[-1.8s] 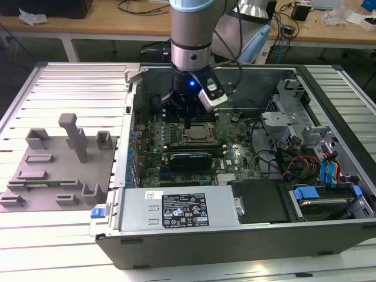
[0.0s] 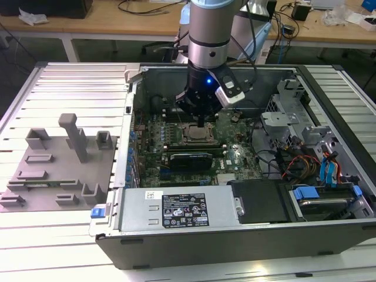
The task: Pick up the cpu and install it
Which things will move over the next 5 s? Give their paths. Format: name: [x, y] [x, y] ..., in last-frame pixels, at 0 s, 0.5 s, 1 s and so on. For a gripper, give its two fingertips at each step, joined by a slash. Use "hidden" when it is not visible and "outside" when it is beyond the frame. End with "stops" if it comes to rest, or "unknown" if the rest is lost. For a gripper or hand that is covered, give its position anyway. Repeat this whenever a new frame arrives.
gripper: [200, 125]/[200, 125] [200, 124]/[200, 124] [200, 124]/[200, 124] [199, 124]/[199, 124] [196, 124]/[195, 124] [192, 124]/[192, 124] [190, 124]/[190, 124] [190, 122]/[190, 122] [191, 117]/[190, 117] stops

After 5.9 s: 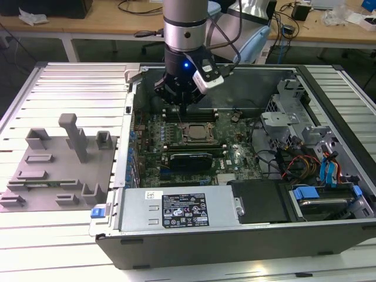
gripper: [183, 116]/[182, 116] [179, 116]/[179, 116] [175, 116]/[175, 116] [175, 116]/[174, 116] [173, 116]/[173, 116] [172, 112]/[172, 112] [170, 108]/[170, 108] [169, 106]/[169, 106] [169, 107]/[169, 107] [170, 108]/[170, 108] [172, 109]/[172, 109]

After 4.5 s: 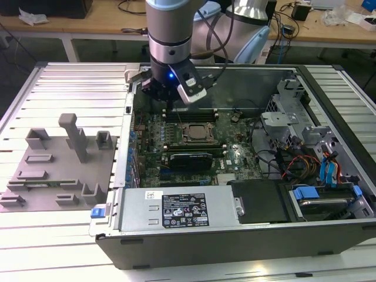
thin metal CPU socket lever: [179, 116] [179, 116] [179, 116] [181, 115] [187, 116] [194, 118] stops
gripper: [170, 108]/[170, 108] [172, 109]/[172, 109] [174, 109]/[174, 109] [179, 109]/[178, 109] [184, 110]/[184, 110] [186, 110]/[186, 110] [186, 110]/[186, 110] [187, 111]/[187, 111] [188, 113]/[188, 113] stops

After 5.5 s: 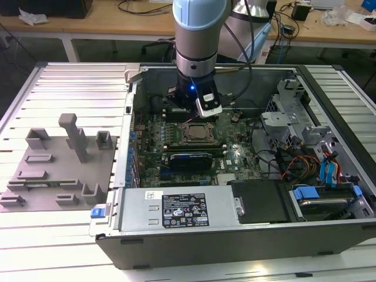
gripper: [192, 117]/[191, 117] [194, 116]/[194, 116] [194, 117]/[194, 116] [195, 118]/[195, 118] [197, 120]/[197, 120] [199, 119]/[198, 119] [199, 118]/[199, 118] [199, 119]/[199, 119] [199, 121]/[199, 121] stops

